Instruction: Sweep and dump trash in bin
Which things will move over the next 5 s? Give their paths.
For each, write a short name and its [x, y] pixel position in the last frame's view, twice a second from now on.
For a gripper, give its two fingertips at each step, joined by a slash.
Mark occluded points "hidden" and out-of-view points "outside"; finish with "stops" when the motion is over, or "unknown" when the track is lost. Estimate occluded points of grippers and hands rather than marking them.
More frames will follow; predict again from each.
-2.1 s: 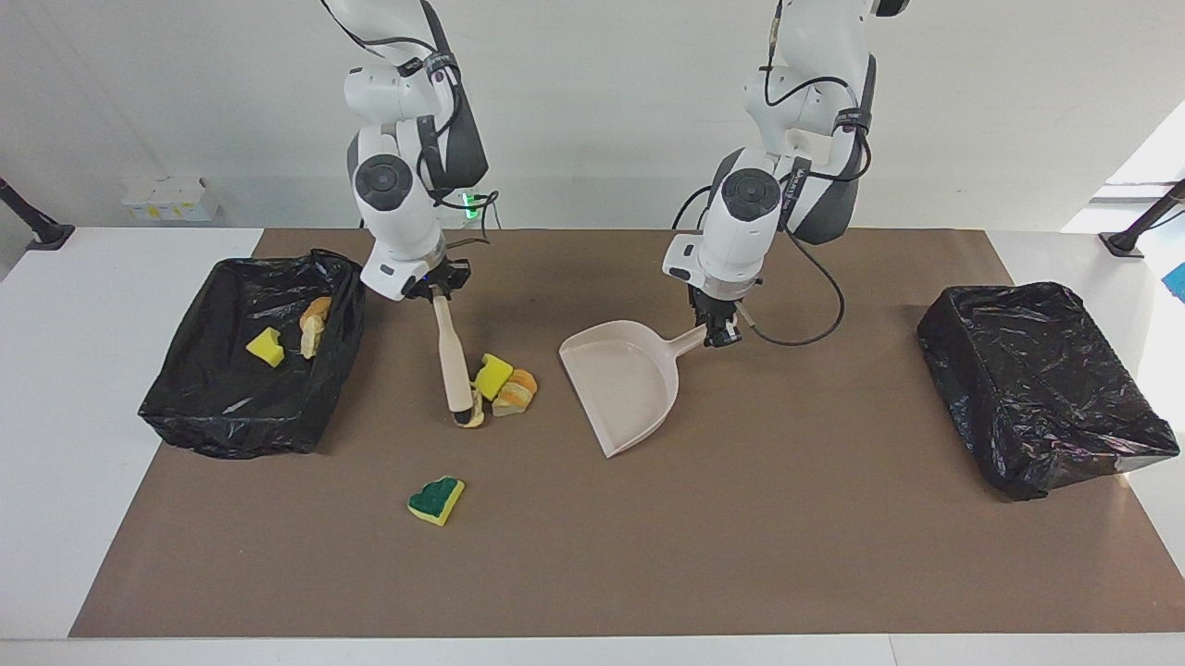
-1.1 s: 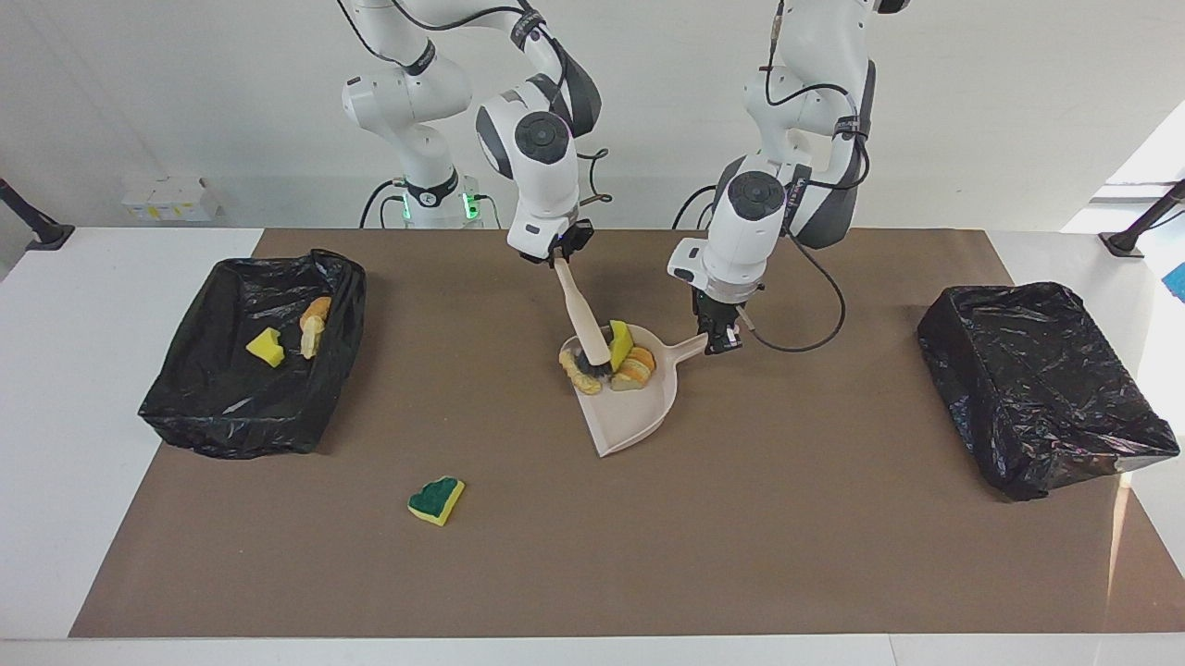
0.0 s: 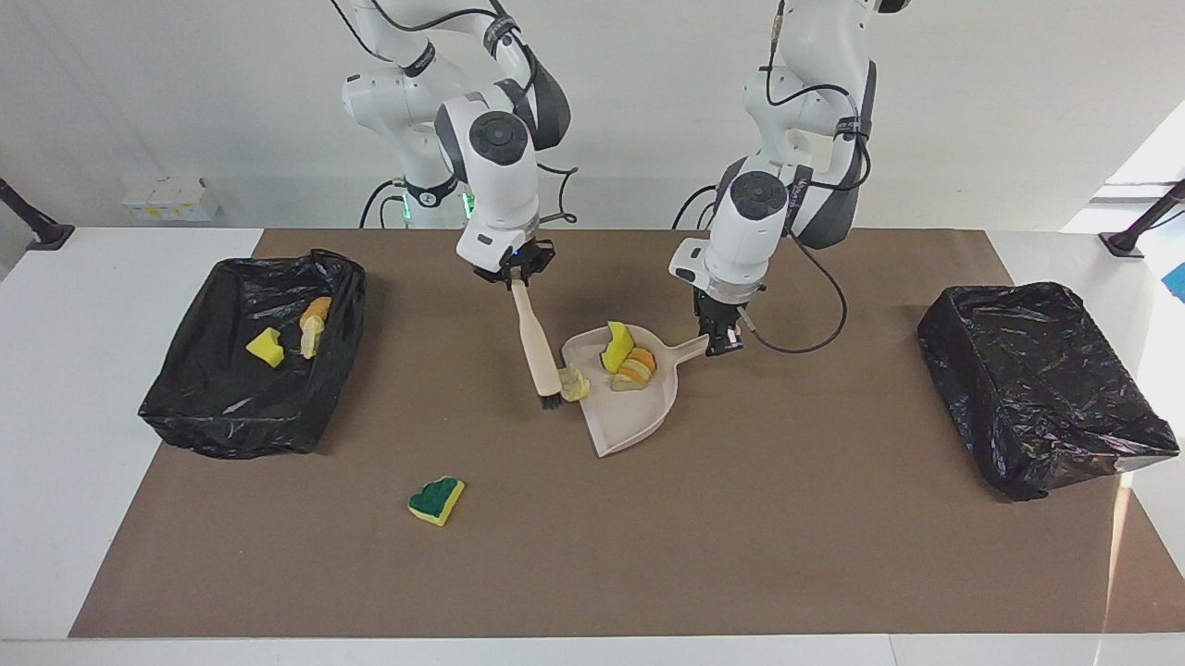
beige hand brush: [535, 346] [434, 416] [376, 488] [419, 478] [493, 434] [561, 379] [579, 359] [581, 343] [578, 317] [606, 279] [631, 262]
beige dustpan: [624, 383] [626, 383] [626, 383] [628, 384] [629, 385] [631, 385] [633, 386] [647, 388] [695, 387] [769, 378] [876, 359]
yellow sponge piece: [618, 344] [618, 344] [618, 344] [618, 344] [618, 344] [621, 344] [633, 348] [650, 353] [696, 352] [770, 342] [878, 325]
orange striped bread roll: [633, 368] [633, 368] [633, 368] [636, 367] [637, 366] [640, 366] [646, 373] [661, 380] [707, 381] [780, 373] [887, 358]
pale bread slice: [568, 381] [568, 381] [568, 381] [568, 381] [568, 381] [588, 368] [601, 362] [616, 364] [658, 360] [726, 348] [829, 328]
green and yellow sponge: [437, 499] [437, 499] [437, 499] [466, 494] [533, 455] [603, 411] [626, 413] [640, 420] [685, 418] [760, 411] [869, 391]
robot's left gripper: [704, 341]/[711, 354] [704, 338]/[712, 352] [704, 337]/[712, 351] [703, 335]/[712, 348] [704, 333]/[712, 346] [705, 333]/[714, 346] [707, 335]/[716, 348] [717, 346]/[725, 360] [769, 351]/[777, 365] [857, 336]/[867, 352] [973, 331]/[985, 347]
robot's right gripper: [505, 290]/[519, 287] [407, 351]/[422, 347] [345, 421]/[361, 416] [375, 420]/[390, 415] [461, 373]/[474, 368] [534, 316]/[547, 312] [551, 299]/[563, 295] [550, 283]/[563, 279] [546, 252]/[559, 250] [585, 215]/[598, 214] [622, 205]/[634, 205]

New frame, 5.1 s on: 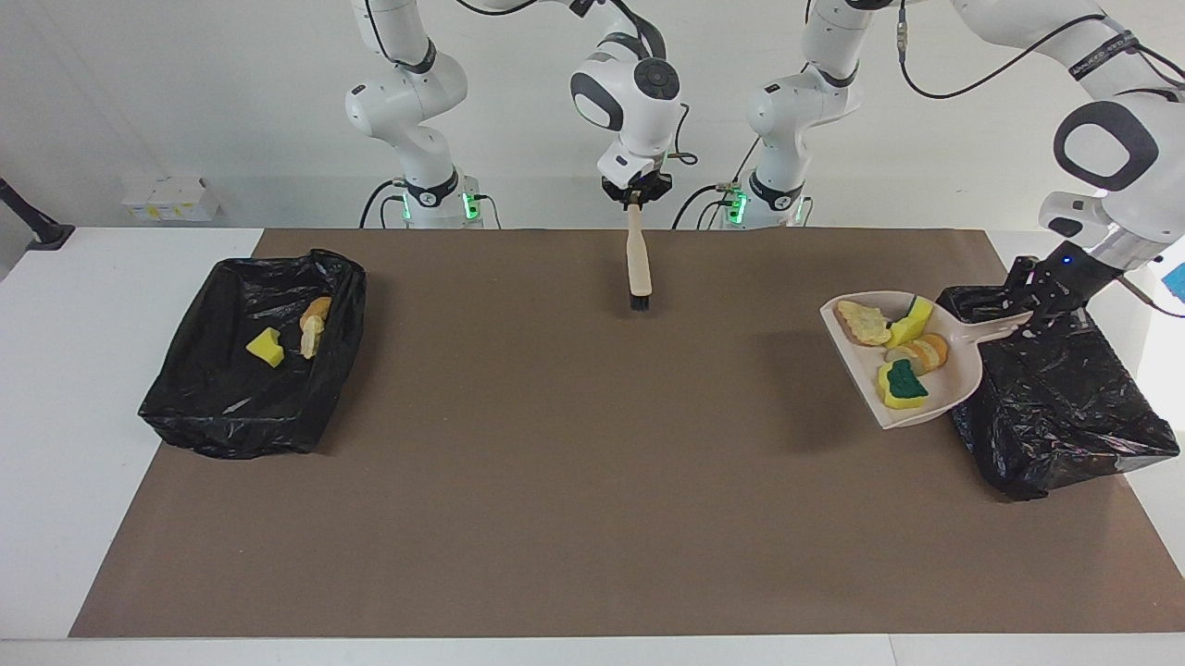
beige dustpan: [909, 353] [995, 322] [1064, 326] [1102, 338] [1131, 323] [1134, 302] [1103, 318] [1023, 352] [943, 391] [819, 435] [664, 459]
yellow sponge piece: [911, 320] [995, 292] [1063, 294] [1082, 310] [1054, 330] [1033, 331] [1033, 331] hidden [1033, 331] stops
orange striped bread roll: [920, 353] [1005, 322] [1072, 325] [1085, 342] [1046, 371] [1030, 374] [1030, 374] hidden [1030, 374] stops
pale bread slice: [861, 322] [946, 292] [1010, 297] [1027, 319] [1000, 341] [983, 340] [983, 340] hidden [983, 340] stops
green and yellow sponge: [902, 385] [982, 349] [1044, 356] [1060, 378] [1037, 407] [1028, 413] [1028, 413] hidden [1028, 413] stops
robot's left gripper: [1005, 322]/[1016, 338] [1106, 286]/[1117, 301] outside outside outside outside outside [1059, 248]/[1083, 255] [913, 292]/[934, 292] [774, 342]/[792, 339] [647, 366]/[665, 366]
robot's right gripper: [626, 208]/[638, 208] [621, 213]/[633, 213] [620, 219]/[631, 219] [614, 219]/[644, 219] [575, 220]/[622, 223] [493, 207]/[546, 212] [406, 219]/[467, 226] [384, 235]/[447, 240] [368, 238]/[431, 241] [351, 239]/[415, 243] [338, 238]/[401, 244]

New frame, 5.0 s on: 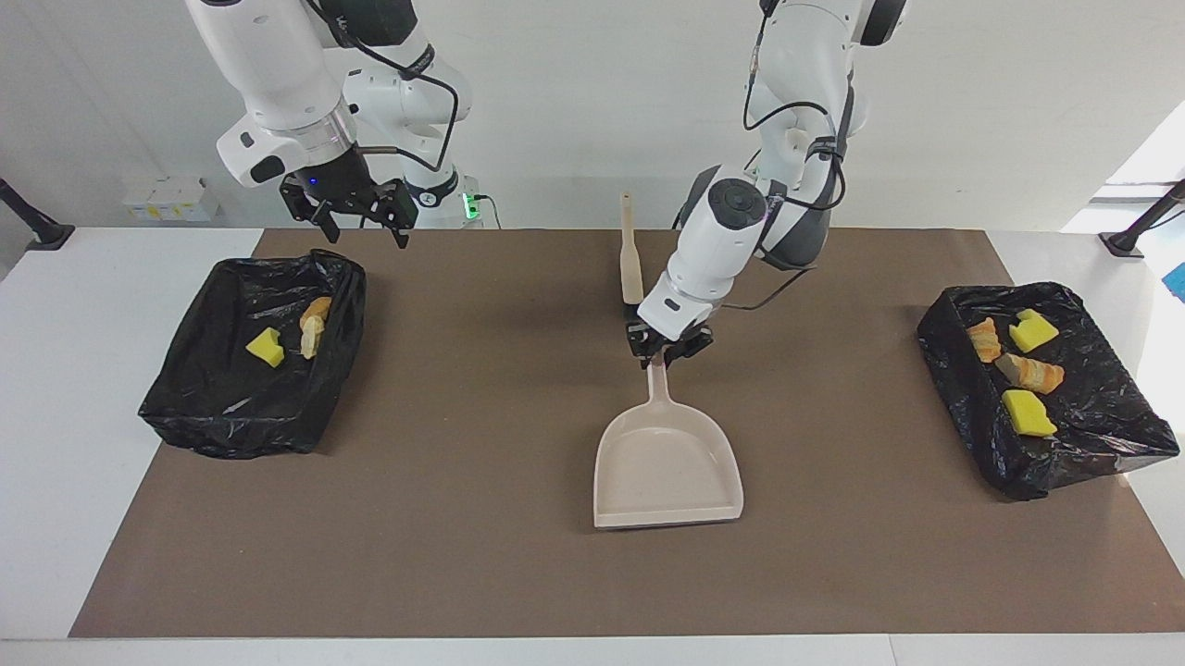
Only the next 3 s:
beige dustpan: [665, 459] [631, 455] stops
robot's left gripper: [649, 365]/[666, 366] [621, 368]/[649, 370] [680, 375]/[733, 374] [815, 353]/[873, 354] [891, 294]/[952, 299] [903, 256]/[965, 260] [911, 258]/[977, 262]
robot's right gripper: [338, 238]/[401, 244] [329, 245]/[395, 244] [316, 249]/[384, 251] stops

